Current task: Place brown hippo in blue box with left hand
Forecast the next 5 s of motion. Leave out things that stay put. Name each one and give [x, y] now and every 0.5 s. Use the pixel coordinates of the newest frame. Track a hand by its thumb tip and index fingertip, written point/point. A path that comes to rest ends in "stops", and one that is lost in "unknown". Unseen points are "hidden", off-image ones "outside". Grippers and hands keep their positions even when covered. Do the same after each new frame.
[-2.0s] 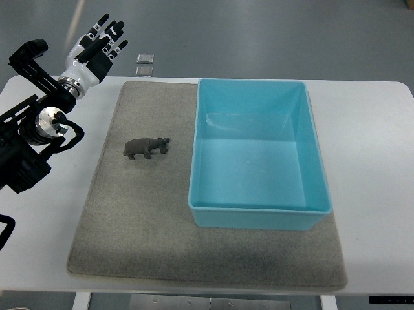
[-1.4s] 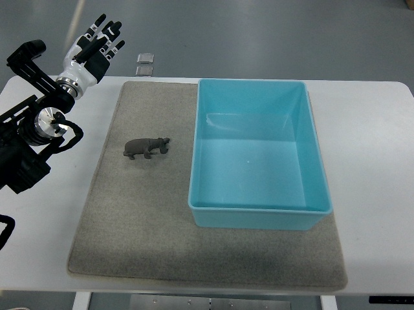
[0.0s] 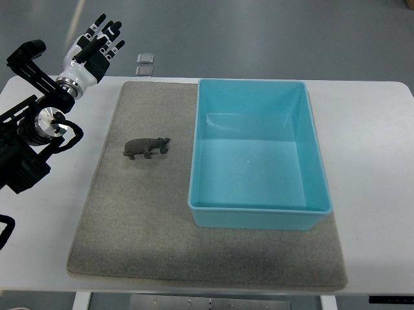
black and white robot hand: [120, 24]/[105, 15] [123, 26]/[108, 16] [134, 32]/[119, 18] [159, 65]/[149, 32] [153, 111]/[162, 64] [141, 137]/[161, 94] [133, 159]/[163, 119] [141, 162]/[171, 123] [143, 164]/[173, 128] [145, 161]/[170, 136] [147, 156]/[169, 139]

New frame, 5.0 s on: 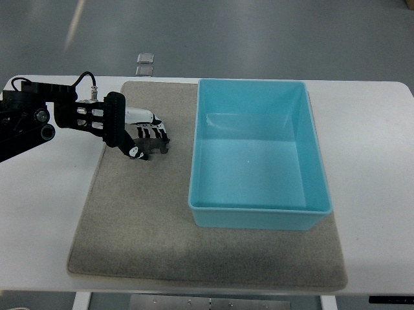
brown toy hippo: [146, 147] [151, 122] [165, 96] [193, 86] [225, 96] [246, 110] [255, 120] [248, 145] [247, 155] stops
black and white robot hand: [147, 158]/[168, 141] [152, 134]/[174, 116] [166, 110]/[187, 89] [193, 101]/[216, 79] [223, 112]/[247, 90] [242, 125]/[268, 103] [251, 136]/[277, 113] [245, 143]/[284, 104] [229, 117]/[261, 72] [198, 90]/[216, 41] [181, 72]/[185, 21]

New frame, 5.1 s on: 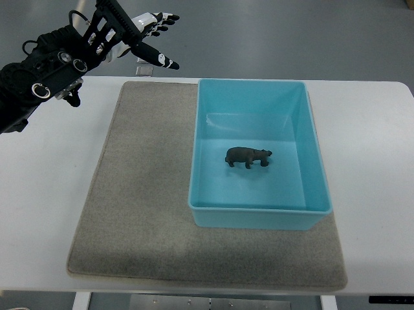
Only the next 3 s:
black and white robot hand: [178, 67]/[179, 17] [171, 35]/[154, 7] [166, 30]/[149, 16] [169, 30]/[157, 16] [156, 30]/[145, 19] [143, 30]/[131, 22] [132, 30]/[119, 25]

